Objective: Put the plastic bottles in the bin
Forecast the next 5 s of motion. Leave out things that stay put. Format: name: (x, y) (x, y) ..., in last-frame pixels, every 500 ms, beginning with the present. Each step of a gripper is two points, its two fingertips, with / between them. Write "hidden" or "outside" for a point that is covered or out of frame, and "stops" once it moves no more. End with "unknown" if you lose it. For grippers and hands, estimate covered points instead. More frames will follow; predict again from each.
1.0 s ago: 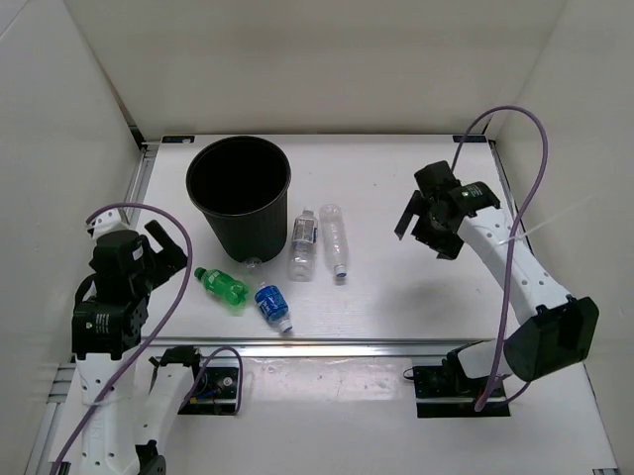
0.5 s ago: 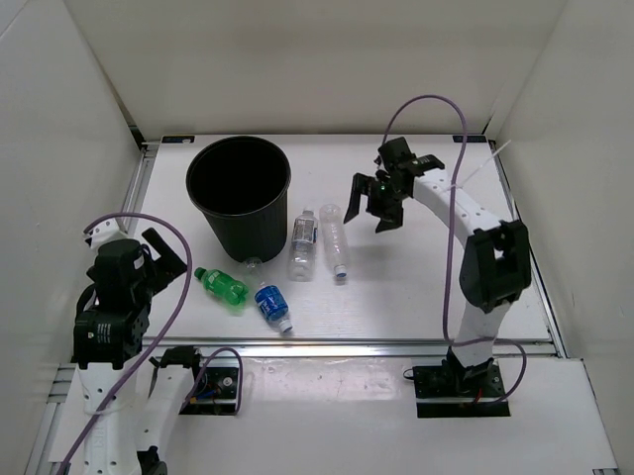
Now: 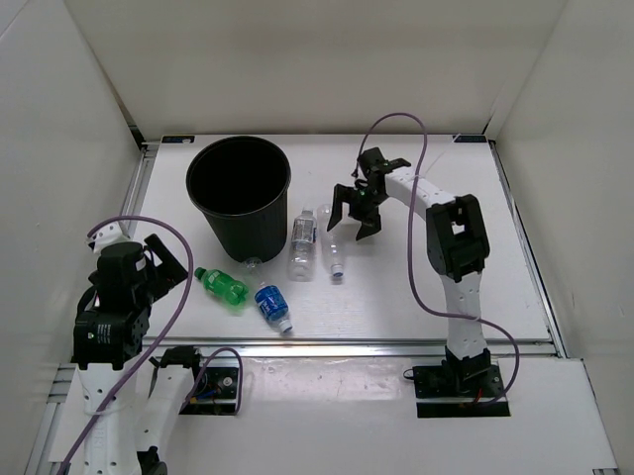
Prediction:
clear unlabelled bottle: (332, 240) (342, 247) (334, 149) (242, 175) (225, 203) (237, 208) (261, 197) (248, 213) (241, 218) (246, 211) (241, 212)
clear bottle with white label: (303, 244) (302, 244) (302, 244) (302, 244) (302, 244) (301, 244) (299, 244) (309, 246) (336, 154) (257, 188) (234, 208)
robot's left gripper: (141, 285)/(175, 263) (143, 286)/(178, 264) (146, 287)/(180, 265) (163, 283)/(194, 261) (172, 289)/(201, 266) (174, 292)/(203, 269) (173, 297)/(202, 274) (172, 299)/(201, 276) (169, 298)/(198, 274) (177, 294)/(205, 270) (189, 298)/(212, 273)
robot's right gripper: (330, 230)/(356, 238) (329, 235)/(345, 240) (322, 124)/(340, 128) (229, 150)/(254, 144) (343, 142)/(369, 151) (313, 227)/(334, 240) (290, 230)/(312, 240) (302, 236)/(314, 241) (336, 157)/(349, 162) (216, 133)/(245, 130) (317, 102)/(353, 103)

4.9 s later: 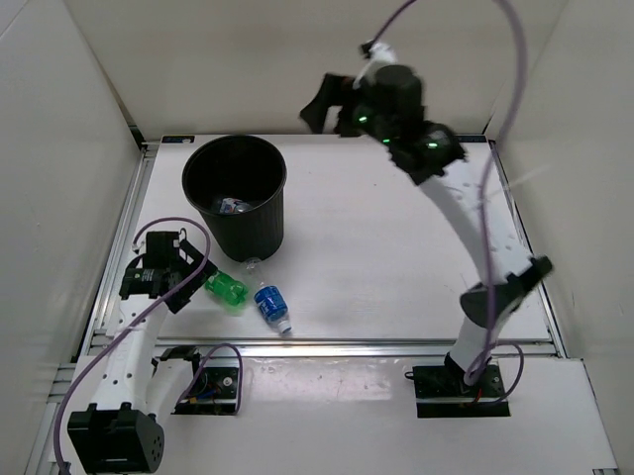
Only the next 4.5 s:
clear unlabelled bottle: (241, 212) (241, 212) (241, 212) (241, 212) (241, 212) (241, 212) (247, 207) (252, 200) hidden hidden
clear bottle with white label: (234, 208) (234, 208) (234, 208) (234, 208) (234, 209) (233, 210) (239, 205) (246, 198) hidden (244, 199)
green bottle: (222, 285) (222, 285) (211, 284) (188, 196) (222, 180) (250, 188) (254, 184) (256, 177) (250, 178) (247, 180)
blue-labelled bottle: (267, 296) (267, 296) (267, 296) (264, 297) (263, 298) (263, 298) (262, 303) (242, 245) (250, 193) (248, 169)
black bin: (237, 197) (237, 197) (237, 197) (237, 197) (236, 198) (236, 199) (241, 194) (246, 188) stops
robot's left gripper: (188, 297)/(212, 272) (200, 298)/(218, 270) (204, 295)/(213, 279) (172, 200)/(180, 182) (214, 179)/(235, 153) (230, 271)/(253, 255) (245, 300)/(273, 287) (248, 266)/(265, 257) (205, 125)/(237, 110) (182, 189)/(217, 168)
robot's right gripper: (300, 114)/(335, 115) (318, 122)/(354, 120) (325, 138)/(360, 138) (327, 147)/(360, 147) (336, 143)/(370, 144) (361, 157)/(394, 161) (365, 160)/(398, 163) (381, 162)/(415, 167) (380, 164)/(412, 170) (383, 165)/(411, 176)

